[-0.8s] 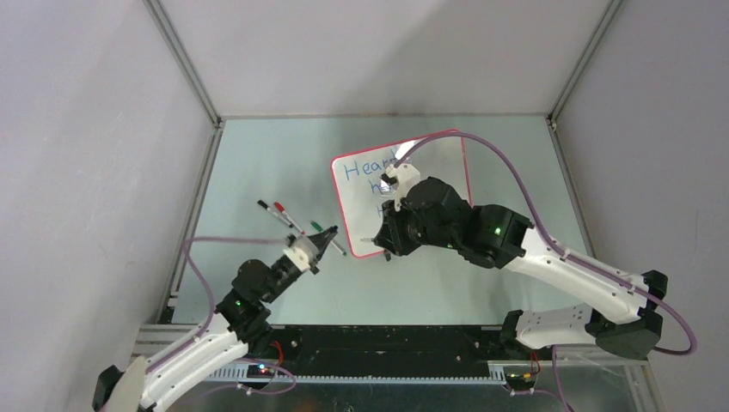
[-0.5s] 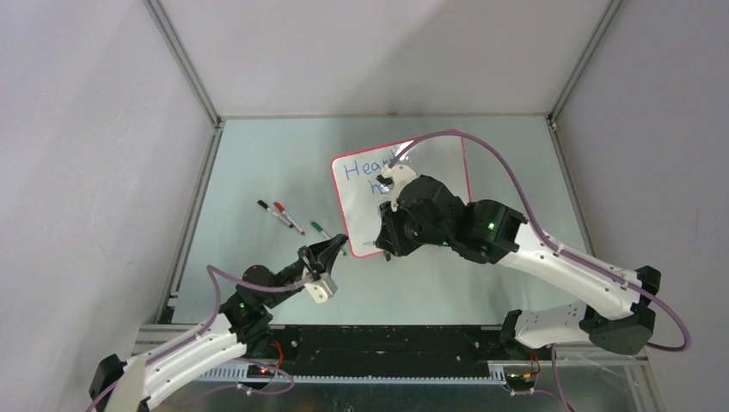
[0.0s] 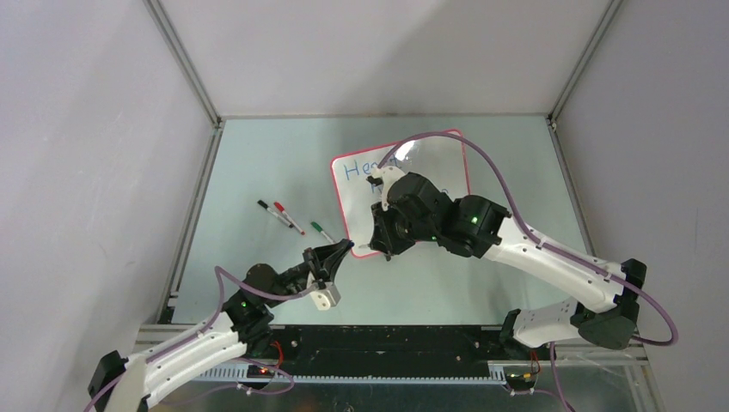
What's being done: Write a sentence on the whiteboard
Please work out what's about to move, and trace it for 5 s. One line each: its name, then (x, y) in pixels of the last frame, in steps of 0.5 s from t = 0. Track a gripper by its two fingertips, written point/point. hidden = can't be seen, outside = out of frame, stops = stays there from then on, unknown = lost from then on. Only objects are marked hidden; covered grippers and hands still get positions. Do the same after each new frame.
blue marker: (380, 242) (378, 241) (377, 240) (375, 240) (372, 241) (369, 241) (370, 241) (367, 241) (387, 254) hidden (395, 264)
blue marker cap: (349, 244) (349, 244) (348, 244) (347, 243) (345, 244) (345, 247) (345, 247) (346, 244) (368, 262) hidden (376, 263)
robot's left gripper: (351, 244)/(351, 244) (351, 244)/(351, 244) (351, 245)/(351, 245) (351, 244)/(351, 244) (349, 243)/(349, 243) (347, 248)/(347, 248) (347, 249)/(347, 249) (350, 244)/(350, 244) (338, 231)/(352, 254) (302, 231)/(328, 240) (271, 238)/(299, 230)
robot's right gripper: (374, 243)/(375, 242) (369, 241)/(370, 240) (368, 240)/(369, 239) (365, 241)/(366, 240) (363, 241)/(364, 240) (360, 243)/(362, 243) (362, 240)/(363, 239) (356, 242)/(357, 241) (371, 259)/(372, 258) (414, 283)/(415, 282) (402, 272)/(403, 271)

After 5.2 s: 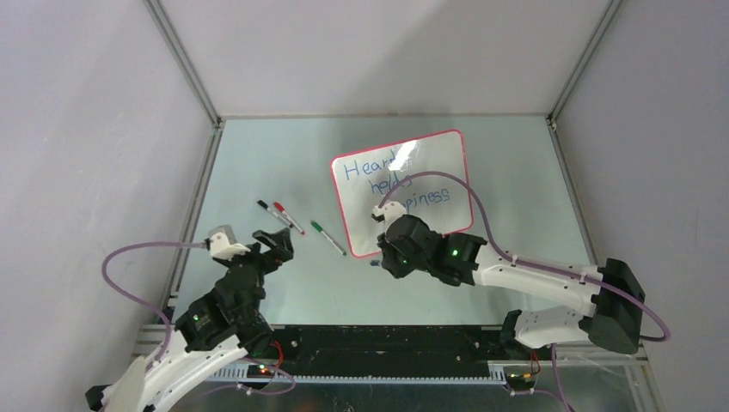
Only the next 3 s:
blue marker: (395, 264) (342, 244) (313, 261) stops
blue marker cap: (376, 263) (325, 234) hidden (325, 246) stops
robot's left gripper: (259, 241)/(286, 228) (232, 242)/(260, 222) (238, 239)/(269, 222) (235, 225)/(265, 208) (230, 230)/(259, 217) (234, 206)/(265, 198) (234, 204)/(265, 197)
robot's right gripper: (385, 263)/(386, 262) (334, 237)/(335, 236) (311, 230)/(340, 214) (457, 184)/(489, 190) (496, 219)/(527, 228) (487, 199)/(518, 205) (487, 199)/(517, 205)

